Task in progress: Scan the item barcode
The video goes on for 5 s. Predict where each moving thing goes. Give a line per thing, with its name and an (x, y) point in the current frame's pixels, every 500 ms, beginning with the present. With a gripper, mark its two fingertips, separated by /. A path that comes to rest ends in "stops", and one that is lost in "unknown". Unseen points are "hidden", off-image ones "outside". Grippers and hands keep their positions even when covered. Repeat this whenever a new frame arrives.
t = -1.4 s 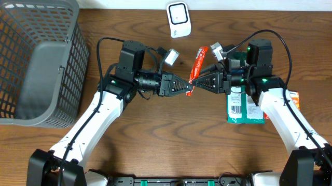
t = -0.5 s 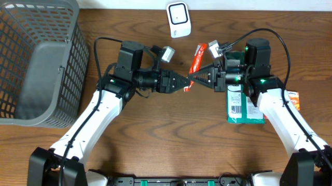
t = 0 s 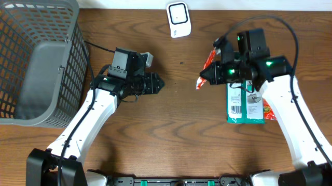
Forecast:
red stick sachet: (207, 68) (202, 76) (196, 84) (192, 90) (192, 90) (192, 90) (192, 90) hidden hidden (199, 71) (198, 35)
robot's left gripper: (153, 83)/(163, 83) (126, 86)/(138, 85) (118, 85)/(135, 84) (116, 85)/(135, 84) (116, 84)/(135, 83) (116, 84)/(135, 83) (116, 84)/(135, 83) (116, 84)/(135, 83) (116, 84)/(135, 83) (106, 86)/(125, 83) (96, 87)/(115, 80)
robot's right gripper: (203, 73)/(203, 73) (204, 79)/(204, 79) (186, 98)/(195, 94) (190, 99)/(197, 96) (195, 94)/(198, 94) (191, 92)/(195, 92) (191, 98)/(198, 98) (194, 102)/(196, 103) (197, 104)/(197, 104) (202, 86)/(202, 86) (205, 39)/(205, 39)

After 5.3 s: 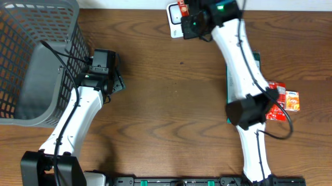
red stick sachet: (185, 17) (185, 22) (185, 27) (195, 20) (215, 25) (229, 42) hidden hidden (260, 91) stops
robot's right gripper: (189, 30)/(189, 30) (182, 35)/(182, 35) (184, 35)/(184, 35) (197, 29)/(197, 29) (227, 36)/(227, 36) (243, 72)/(243, 72) (259, 93)/(259, 93) (254, 96)/(273, 99) (235, 93)/(260, 96) (227, 95)/(252, 96) (227, 95)/(252, 97)

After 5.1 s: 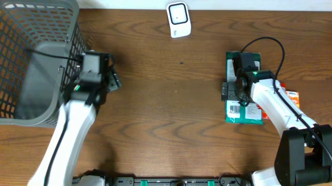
robot's left gripper: (88, 81)/(110, 74) (43, 101)/(70, 89) (40, 142)/(64, 129) (61, 101)/(80, 96) (84, 107)/(103, 101) (89, 106)/(111, 104) stops

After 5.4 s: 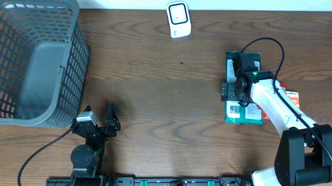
robot's right gripper: (227, 95)/(252, 97) (227, 95)/(252, 97) (227, 94)/(252, 96) (238, 78)/(267, 83) (245, 77)/(275, 82) (254, 81)/(286, 86) (253, 99)/(290, 96) (242, 101)/(274, 97) (239, 106)/(268, 103) (241, 106)/(270, 105) (241, 106)/(270, 105)

